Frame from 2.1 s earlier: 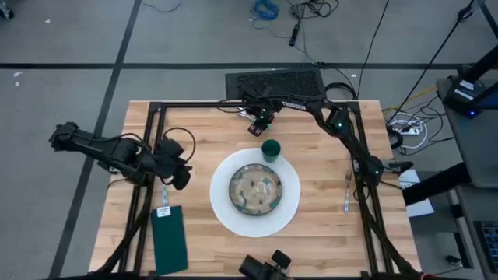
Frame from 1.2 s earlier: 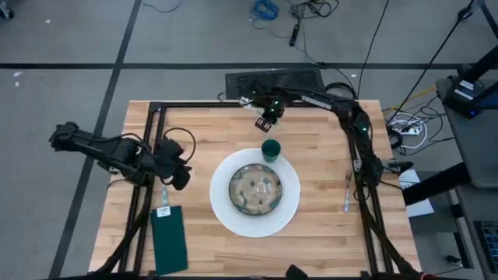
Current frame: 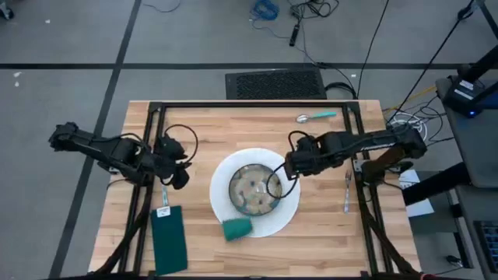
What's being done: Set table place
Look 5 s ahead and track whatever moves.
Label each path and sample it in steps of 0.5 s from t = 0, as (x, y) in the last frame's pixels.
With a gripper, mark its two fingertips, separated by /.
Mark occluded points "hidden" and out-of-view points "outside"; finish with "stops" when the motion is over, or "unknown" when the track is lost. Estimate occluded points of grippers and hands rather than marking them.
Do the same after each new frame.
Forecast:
green cup: (237, 229) (243, 258) (244, 266) stops
spoon with teal handle: (316, 117) hidden (316, 117) (316, 117) (316, 117) (316, 117) (316, 118) (313, 123) (304, 143) (294, 175) (287, 188)
left gripper: (191, 163)/(190, 166) (191, 164)/(190, 167) (192, 164)/(191, 166) (194, 164)/(192, 166) (195, 168)/(194, 170) (197, 170)/(195, 172) (198, 169)/(197, 172) (197, 165)/(198, 169) stops
right gripper: (286, 166)/(289, 170) (293, 128)/(297, 136) (303, 105)/(309, 114) (302, 106)/(310, 115) (301, 109)/(309, 117) (304, 112)/(307, 119) (304, 113)/(305, 118) (302, 112)/(303, 116) (297, 125)/(299, 129) (289, 158)/(291, 162) (284, 171)/(286, 175)

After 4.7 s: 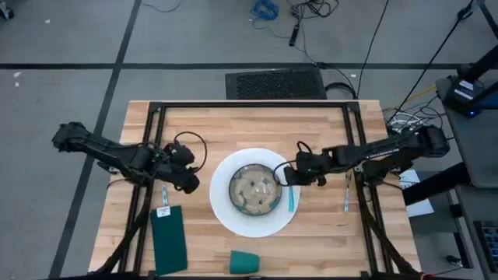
spoon with teal handle: (290, 188) (286, 187) (274, 186) (271, 180) (263, 178) stops
left gripper: (198, 167)/(198, 170) (198, 162)/(203, 169) (198, 162)/(203, 169) (200, 164)/(204, 171) (200, 165)/(204, 172) (200, 168)/(203, 176) (204, 192)/(203, 201) (207, 215)/(204, 224) (205, 219)/(201, 228) (212, 235)/(208, 243) (230, 248)/(225, 256)
right gripper: (286, 171)/(288, 175) (282, 171)/(284, 175) (272, 170)/(273, 173) (270, 163)/(272, 167) (265, 178)/(267, 181) (261, 180)/(263, 183) (266, 194)/(267, 196) (282, 224)/(282, 227) stops

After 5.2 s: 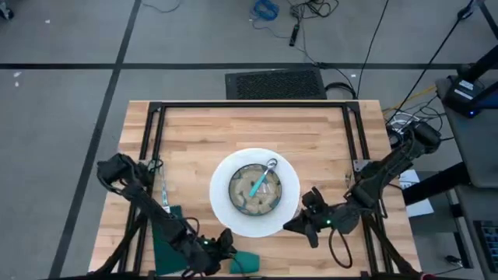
green cup: (244, 262) (245, 255) (245, 248) (244, 216) (242, 184) (240, 152) (233, 150) (230, 153) stops
left gripper: (237, 251)/(233, 258) (241, 245)/(236, 255) (245, 240)/(238, 251) (245, 210)/(237, 219) (246, 180)/(237, 186) (246, 151)/(236, 153) (238, 150)/(228, 152) (235, 152)/(226, 154) (237, 154)/(226, 154) (242, 151)/(227, 150) (241, 141)/(228, 140)
right gripper: (282, 226)/(283, 229) (284, 227)/(285, 230) (286, 229)/(286, 232) (283, 224)/(283, 227) (280, 220)/(281, 222) (277, 215)/(278, 218) (280, 206)/(282, 209) (288, 204)/(289, 206) (290, 203)/(291, 205) (291, 200)/(291, 203) (294, 198)/(294, 201)

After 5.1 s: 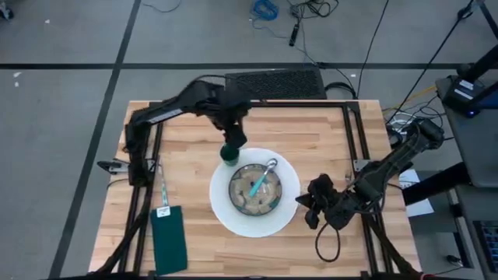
left gripper: (240, 138)/(226, 138) (219, 148)/(204, 148) (195, 153)/(177, 156) (202, 154)/(183, 159) (209, 155)/(189, 162) (214, 156)/(193, 164) (215, 156)/(194, 164) (214, 156)/(193, 164) (214, 156)/(193, 164) (214, 158)/(192, 166) (214, 160)/(192, 169)
right gripper: (295, 198)/(296, 201) (293, 194)/(295, 198) (280, 172)/(283, 177) (276, 168)/(279, 173) (272, 164)/(274, 168) (269, 161)/(270, 165) (266, 159)/(268, 164) (263, 159)/(265, 164) (261, 158)/(262, 163) (257, 157)/(259, 162) (254, 156)/(256, 161)

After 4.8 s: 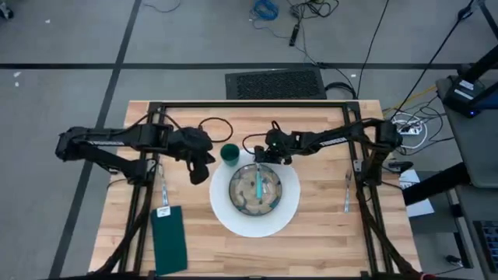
spoon with teal handle: (258, 177) (259, 173) (262, 168) (266, 164) (269, 159) (261, 162) (261, 165) (259, 165) (256, 164) (256, 168) (255, 169)
left gripper: (215, 160)/(192, 169) (214, 160)/(191, 169) (214, 163)/(191, 171) (236, 163)/(221, 168) (258, 163)/(251, 166) (255, 167)/(245, 172) (255, 171)/(240, 178) (257, 163)/(250, 176) (257, 163)/(252, 180) (257, 167)/(252, 180) (259, 172)/(254, 180)
right gripper: (254, 156)/(256, 162) (254, 156)/(255, 161) (254, 149)/(256, 154) (261, 148)/(262, 153) (268, 146)/(268, 152) (259, 155)/(259, 161) (253, 157)/(252, 163) (252, 156)/(252, 163) (249, 155)/(249, 161) (248, 159)/(247, 165) (248, 159)/(247, 166)

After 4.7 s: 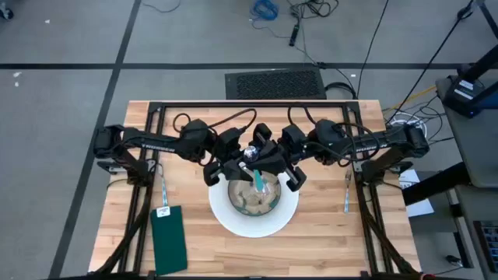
spoon with teal handle: (255, 169) (254, 169) (253, 167) (248, 156) (244, 146) (241, 134) (239, 123) (240, 127) (241, 129) (252, 140) (277, 166)
left gripper: (258, 170)/(253, 180) (259, 173)/(255, 180) (259, 174)/(255, 178) (253, 159)/(249, 164) (247, 145)/(245, 150) (244, 132)/(243, 137) (240, 119)/(242, 124) (240, 123)/(243, 128) (240, 126)/(244, 133) (237, 125)/(243, 136) (229, 121)/(236, 135)
right gripper: (247, 160)/(247, 166) (248, 159)/(248, 165) (252, 155)/(252, 163) (268, 143)/(273, 158) (276, 132)/(279, 150) (269, 122)/(265, 136) (262, 111)/(251, 122) (259, 108)/(250, 115) (254, 111)/(249, 116) (262, 121)/(257, 126) (282, 144)/(279, 148)

